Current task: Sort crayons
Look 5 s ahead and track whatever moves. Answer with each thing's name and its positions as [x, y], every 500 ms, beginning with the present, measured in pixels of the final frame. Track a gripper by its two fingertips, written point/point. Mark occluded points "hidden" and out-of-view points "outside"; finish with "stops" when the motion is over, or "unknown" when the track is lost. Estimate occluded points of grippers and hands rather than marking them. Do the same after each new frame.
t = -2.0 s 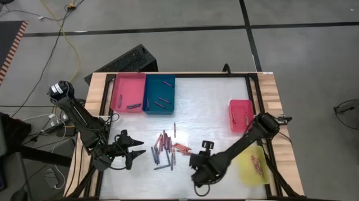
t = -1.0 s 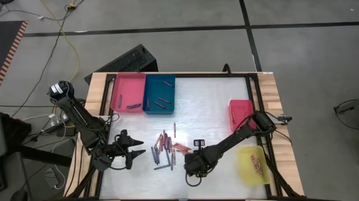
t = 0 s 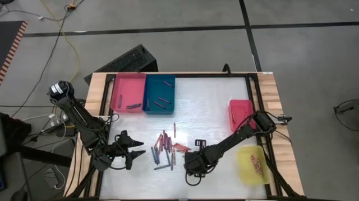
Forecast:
robot's right gripper: [197, 162]/[197, 162] [209, 163]/[209, 163] [222, 147]/[223, 147] [230, 135]/[230, 135] [242, 124]/[242, 123] [242, 118]/[242, 118] [238, 113]/[239, 113] [240, 118]/[240, 118] [239, 119]/[239, 119] [238, 119]/[240, 118] [238, 115]/[242, 113]

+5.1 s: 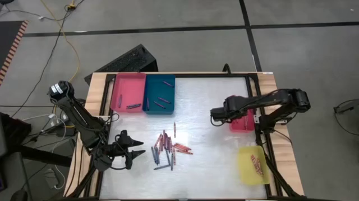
red crayon: [185, 152] [185, 152] [185, 152] [185, 152] [185, 152] [185, 152] [185, 152] [185, 151] [186, 151] [189, 150] [200, 139]
red crayon: [183, 146] [183, 146] [183, 146] [183, 146] [183, 146] [183, 146] [183, 146] [184, 145] [184, 141] [185, 135] [186, 130]
red-orange crayon: [182, 147] [182, 147] [182, 147] [182, 147] [182, 147] [182, 147] [182, 147] [182, 147] [182, 144] [183, 141] [183, 140]
robot's right gripper: [238, 114]/[242, 112] [203, 126]/[206, 122] [188, 161]/[188, 156] [189, 162]/[190, 158] [188, 157]/[189, 152] [188, 156]/[189, 152] [188, 156]/[189, 151] [191, 155]/[191, 151] [191, 153]/[191, 153] [192, 158]/[193, 158] [201, 142]/[201, 142]

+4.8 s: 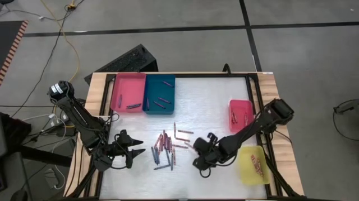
red crayon: [191, 147] [214, 128] hidden hidden hidden hidden hidden hidden hidden hidden hidden
red crayon: [186, 132] [186, 127] stops
robot's right gripper: [195, 151]/[196, 151] [217, 132]/[217, 132] [234, 125]/[234, 125] [238, 119]/[239, 119] [240, 114]/[241, 114] [238, 112]/[238, 112] [241, 116]/[241, 116] [238, 116]/[240, 115] [227, 113]/[230, 112] [191, 131]/[192, 128] [186, 132]/[187, 129]

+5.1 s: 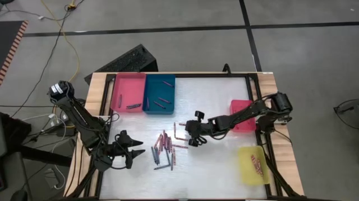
red crayon: [187, 125] [187, 125] [187, 125] [187, 125] [190, 125] [194, 124] [196, 123] hidden hidden hidden hidden
robot's right gripper: [186, 130]/[186, 127] [184, 129]/[186, 123] [185, 127]/[187, 121] [188, 129]/[190, 124] [190, 127]/[190, 127] [189, 128]/[190, 128] [205, 122]/[205, 122] [227, 116]/[227, 116] [240, 114]/[240, 114] stops

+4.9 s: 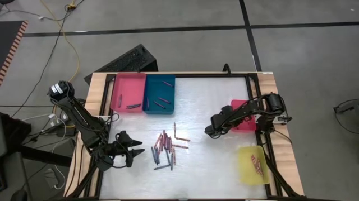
robot's right gripper: [240, 116]/[241, 115] [237, 115]/[238, 114] [197, 137]/[197, 135] [187, 139]/[188, 137] [184, 145]/[185, 137] [182, 145]/[183, 138] [184, 140]/[184, 139] [184, 140]/[185, 139] [198, 127]/[198, 127] [227, 116]/[227, 116] [238, 115]/[238, 115]

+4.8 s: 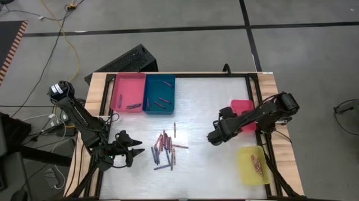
robot's right gripper: [232, 115]/[233, 115] [243, 115]/[243, 114] [241, 115]/[241, 114] [240, 114]/[243, 113] [220, 117]/[222, 116] [185, 147]/[185, 144] [181, 148]/[181, 146] [177, 149]/[178, 145] [180, 149]/[181, 142] [181, 149]/[182, 142] [183, 148]/[184, 144]

